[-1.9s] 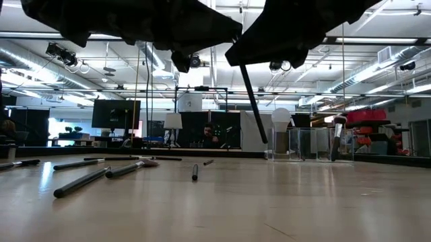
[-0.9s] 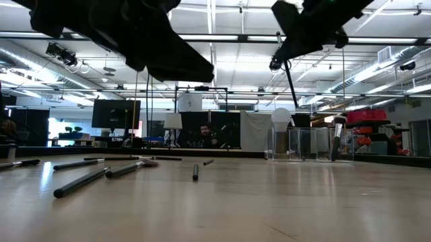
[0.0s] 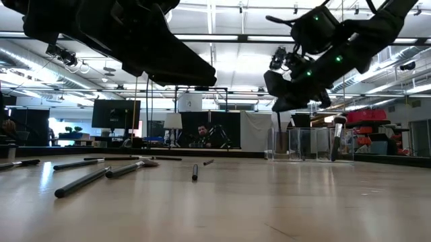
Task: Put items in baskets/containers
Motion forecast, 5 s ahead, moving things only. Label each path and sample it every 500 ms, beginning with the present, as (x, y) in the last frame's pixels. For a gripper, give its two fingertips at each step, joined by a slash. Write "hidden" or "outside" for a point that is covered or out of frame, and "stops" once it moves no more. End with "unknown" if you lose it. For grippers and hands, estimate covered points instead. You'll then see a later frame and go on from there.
thin black makeup brush: (279, 121) (282, 132) (285, 138) stops
slim makeup brush with silver tip: (298, 140) (300, 140) (307, 140) stops
robot's left gripper: (215, 81)/(213, 74) (215, 81)/(214, 74) (215, 81)/(214, 74) (216, 80)/(215, 73) (189, 88)/(183, 79) (82, 117)/(75, 120) (125, 138)/(127, 143) (131, 145)/(135, 148) (133, 143)/(138, 144) (133, 152)/(135, 153) (134, 165)/(136, 166)
robot's right gripper: (273, 110)/(273, 110) (275, 117)/(279, 118) (272, 91)/(281, 95) (272, 29)/(274, 35) (284, 64)/(284, 66) (258, 97)/(258, 98) (242, 98)/(242, 99) (238, 101)/(238, 102) stops

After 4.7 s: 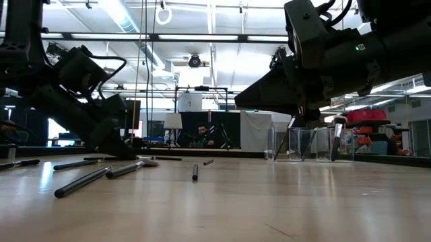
thin black makeup brush: (116, 159) (116, 158) (116, 158) (119, 149) (131, 126) (165, 81) (168, 55) (192, 51) (221, 52) (250, 54) (286, 77)
robot's left gripper: (133, 158)/(136, 159) (133, 168)/(134, 168) (135, 166)/(136, 166) (141, 158)/(141, 157) (155, 130)/(155, 130) (185, 63)/(184, 62) (198, 32)/(197, 30) (197, 33)/(196, 31) (199, 36)/(196, 30) (205, 66)/(195, 47) (199, 74)/(191, 59)
robot's right gripper: (235, 102)/(235, 103) (236, 101)/(236, 102) (244, 93)/(244, 94) (244, 92)/(244, 93) (242, 93)/(243, 94) (215, 82)/(220, 91) (201, 33)/(209, 41) (201, 23)/(205, 27) (203, 28)/(203, 28) (278, 20)/(278, 20) (326, 64)/(326, 64)

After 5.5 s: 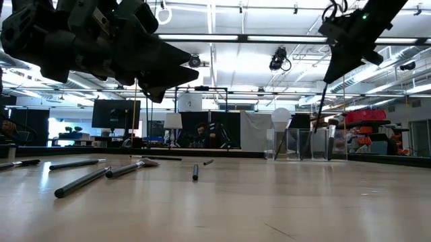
thin black makeup brush: (284, 138) (283, 138) (283, 138) (285, 138) (279, 138) (268, 138) stops
thin black makeup brush: (323, 99) (306, 90) (320, 120) (313, 126) (303, 132) (296, 136) (294, 138) stops
clear acrylic organizer: (307, 145) (305, 145) (305, 145) (310, 145) (305, 145) (294, 145) stops
large black powder brush: (331, 139) (328, 139) (328, 139) (336, 138) (331, 138) (321, 138) stops
slim makeup brush with silver tip: (308, 141) (306, 141) (306, 141) (310, 141) (304, 141) (293, 140) stops
robot's left gripper: (198, 76)/(191, 62) (198, 76)/(191, 61) (199, 77)/(191, 62) (198, 80)/(191, 66) (198, 83)/(190, 69) (198, 83)/(191, 69) (198, 82)/(191, 69) (194, 81)/(186, 66) (107, 115)/(94, 104) outside outside
robot's right gripper: (327, 82)/(327, 82) (312, 76)/(312, 76) (321, 99)/(321, 99) (317, 103)/(317, 103) (304, 108)/(304, 108) (302, 115)/(307, 117) (290, 85)/(297, 89) (268, 27)/(268, 33) (249, 71)/(249, 73) (239, 87)/(239, 89) (233, 90)/(234, 92)

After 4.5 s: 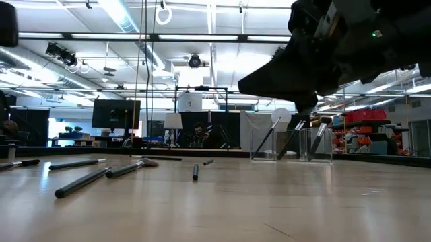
black fan makeup brush: (15, 165) (15, 165) (29, 167) (35, 167) (26, 166) (18, 165) (9, 165) (9, 165) (6, 165) (6, 165) (10, 167)
robot's left gripper: outside outside (19, 166)/(33, 165) (21, 158)/(47, 153) (27, 166)/(44, 169) outside outside outside outside outside outside
robot's right gripper: (239, 87)/(239, 89) (233, 90)/(234, 92) (233, 91)/(233, 93) (233, 91)/(233, 93) (233, 92)/(234, 94) (233, 93)/(234, 95) (234, 93)/(235, 95) (234, 93)/(235, 95) (231, 96)/(232, 98) stops

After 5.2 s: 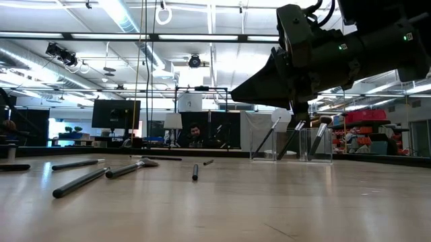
black fan makeup brush: (12, 167) (7, 145) (23, 109) (38, 79) (50, 58) (59, 50) (69, 77) (198, 72) (324, 65) (321, 89) (318, 111)
robot's left gripper: outside outside (22, 101)/(21, 100) (11, 69)/(9, 68) (67, 59)/(65, 57) (77, 52)/(75, 51) (100, 59)/(95, 54) (133, 56)/(123, 48) (136, 80)/(131, 82) (141, 87)/(138, 88) (141, 87)/(138, 88)
robot's right gripper: (231, 96)/(232, 98) (231, 96)/(232, 98) (222, 85)/(223, 90) (128, 43)/(130, 31) (108, 69)/(111, 47) (111, 67)/(113, 59) (113, 75)/(113, 74) (244, 35)/(244, 36) (351, 51)/(351, 51) (339, 79)/(339, 80) (328, 97)/(328, 97)

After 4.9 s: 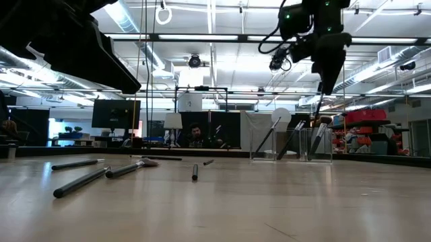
black fan makeup brush: (319, 108) (315, 125) (324, 134) stops
makeup brush with pink bristles: (131, 168) (131, 168) (131, 168) (131, 168) (131, 168) (131, 168) (129, 167) (121, 165) (124, 154) (145, 120) (170, 93)
thick black-handled makeup brush: (82, 182) (82, 182) (82, 182) (82, 182) (82, 182) (80, 182) (78, 182) (55, 182) hidden hidden hidden
robot's left gripper: (141, 87)/(138, 88) (140, 87)/(138, 88) (140, 87)/(138, 88) (140, 86)/(138, 87) (140, 81)/(142, 79) (126, 134)/(135, 131) (135, 166)/(148, 165) (129, 176)/(130, 176) (125, 162)/(126, 163) (175, 123)/(175, 123) (181, 61)/(180, 59)
robot's right gripper: (330, 94)/(329, 94) (325, 104)/(324, 105) (321, 106)/(320, 104) (274, 68)/(275, 69) (244, 0)/(244, 1) (213, 49)/(213, 50) (191, 54)/(195, 67) (191, 51)/(196, 69) (202, 31)/(206, 50) (230, 109)/(235, 122) (225, 91)/(235, 101)

